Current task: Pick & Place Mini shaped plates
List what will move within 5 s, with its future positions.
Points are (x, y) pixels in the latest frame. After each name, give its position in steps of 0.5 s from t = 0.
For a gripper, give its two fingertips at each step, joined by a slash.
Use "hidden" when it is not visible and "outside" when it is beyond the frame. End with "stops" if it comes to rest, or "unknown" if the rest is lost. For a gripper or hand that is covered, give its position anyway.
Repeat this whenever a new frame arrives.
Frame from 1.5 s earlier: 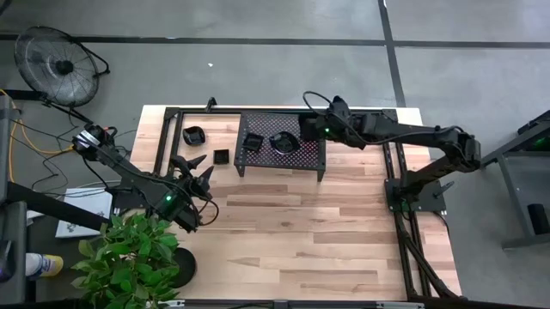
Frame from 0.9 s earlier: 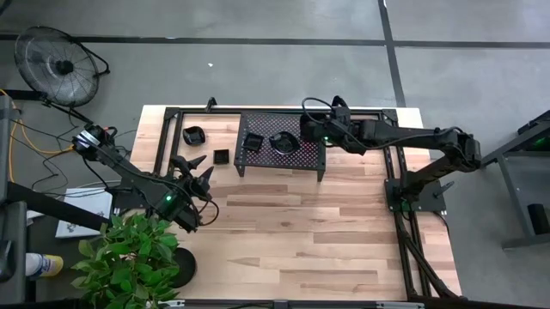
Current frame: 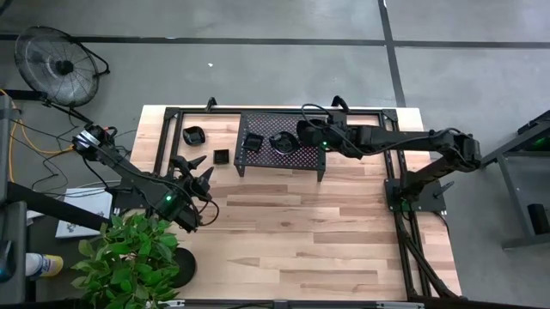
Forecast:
robot's left gripper: (207, 157)/(214, 167) (207, 157)/(214, 167) (207, 157)/(214, 167) (207, 157)/(214, 167) (207, 157)/(215, 167) (212, 139)/(219, 150) (220, 126)/(224, 138) (208, 122)/(214, 133) (206, 132)/(207, 143) (202, 134)/(201, 145) (200, 136)/(201, 147)
robot's right gripper: (319, 132)/(319, 132) (315, 133)/(318, 133) (317, 130)/(322, 130) (311, 128)/(316, 126) (303, 135)/(306, 130) (302, 133)/(306, 127) (294, 139)/(296, 133) (295, 150)/(297, 143) (287, 169)/(289, 162) stops

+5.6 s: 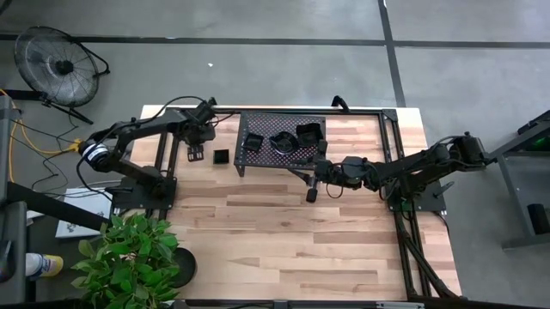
black teardrop mini plate: (194, 136) (194, 136) (194, 136) (194, 136) (194, 134) (194, 128) (195, 120) (187, 113) (189, 104) (210, 114) (230, 136)
robot's left gripper: (198, 135)/(199, 146) (198, 136)/(199, 146) (196, 137)/(197, 144) (196, 140)/(196, 141) (194, 142)/(194, 142) (194, 135)/(194, 135) (196, 128)/(196, 128) (187, 124)/(187, 124) (185, 115)/(185, 115) (204, 121)/(204, 121) (223, 142)/(223, 142)

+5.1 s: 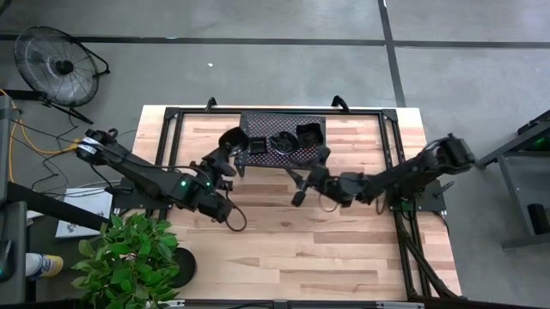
black teardrop mini plate: (234, 141) (244, 156) (247, 162) (247, 162) (247, 162) (247, 162) (247, 163) (247, 164) (247, 167) (247, 166) (253, 161)
robot's left gripper: (225, 144)/(225, 144) (237, 160)/(237, 160) (238, 162)/(238, 162) (238, 162)/(238, 162) (238, 163)/(238, 163) (238, 162)/(238, 162) (238, 162)/(238, 162) (239, 163)/(239, 163) (241, 164)/(239, 164) (244, 164)/(236, 162) (240, 173)/(232, 170)
robot's right gripper: (284, 165)/(287, 159) (263, 167)/(267, 161) (258, 173)/(266, 163) (254, 163)/(262, 153) (255, 161)/(260, 155) (255, 159)/(258, 156) (256, 158)/(256, 158) (255, 159)/(255, 159) (255, 161)/(255, 161) (256, 158)/(256, 158) (258, 154)/(258, 154)

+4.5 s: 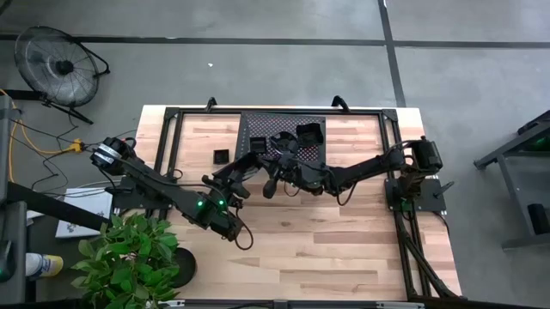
black teardrop mini plate: (247, 166) (253, 161) (265, 149) (281, 130) (278, 119) (279, 125) (280, 130) (281, 136) (283, 139) stops
robot's left gripper: (244, 164)/(236, 162) (240, 173)/(232, 170) (219, 159)/(220, 166) (206, 147)/(211, 156) (208, 150)/(213, 160) (209, 155)/(213, 166) stops
robot's right gripper: (256, 158)/(256, 158) (258, 154)/(258, 154) (273, 142)/(273, 142) (284, 119)/(284, 119) (279, 108)/(279, 108) (282, 117)/(282, 117) (275, 121)/(275, 121) (276, 125)/(276, 125) stops

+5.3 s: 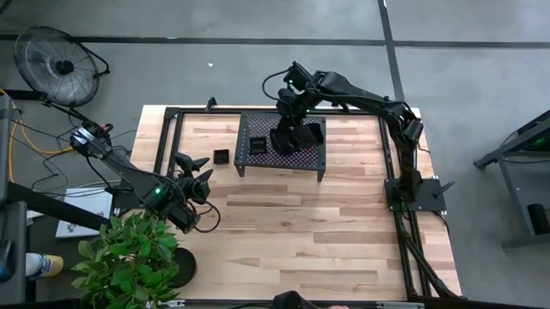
robot's left gripper: (210, 158)/(214, 169) (210, 159)/(213, 170) (211, 160)/(214, 171) (211, 163)/(214, 174) (210, 161)/(215, 172) (199, 142)/(206, 152) (213, 142)/(215, 154) (219, 148)/(219, 159) (219, 156)/(218, 167) stops
robot's right gripper: (278, 129)/(278, 128) (278, 128)/(276, 124) (280, 121)/(279, 115) (282, 128)/(282, 123) (268, 161)/(267, 155) (264, 176)/(264, 169) (269, 190)/(269, 183) (287, 200)/(287, 193) (290, 207)/(290, 200) stops

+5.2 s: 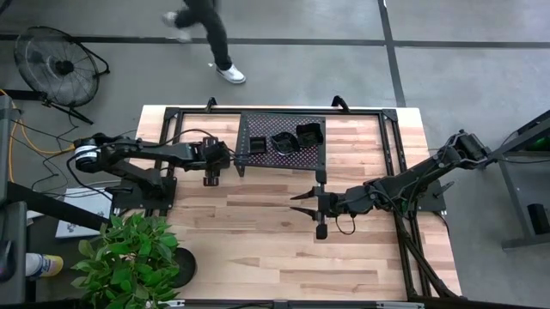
small black square plate: (221, 157) (222, 157) (222, 157) (223, 157) (223, 156) (223, 154) (225, 151) (229, 147) (233, 142) (244, 143) (255, 147)
robot's left gripper: (221, 154)/(221, 164) (222, 158)/(222, 164) (222, 159)/(222, 165) (222, 158)/(222, 164) (222, 160)/(222, 161) (218, 159)/(218, 160) (212, 146)/(212, 146) (214, 141)/(214, 141) (225, 144)/(225, 144) (240, 148)/(240, 148) (253, 146)/(253, 146)

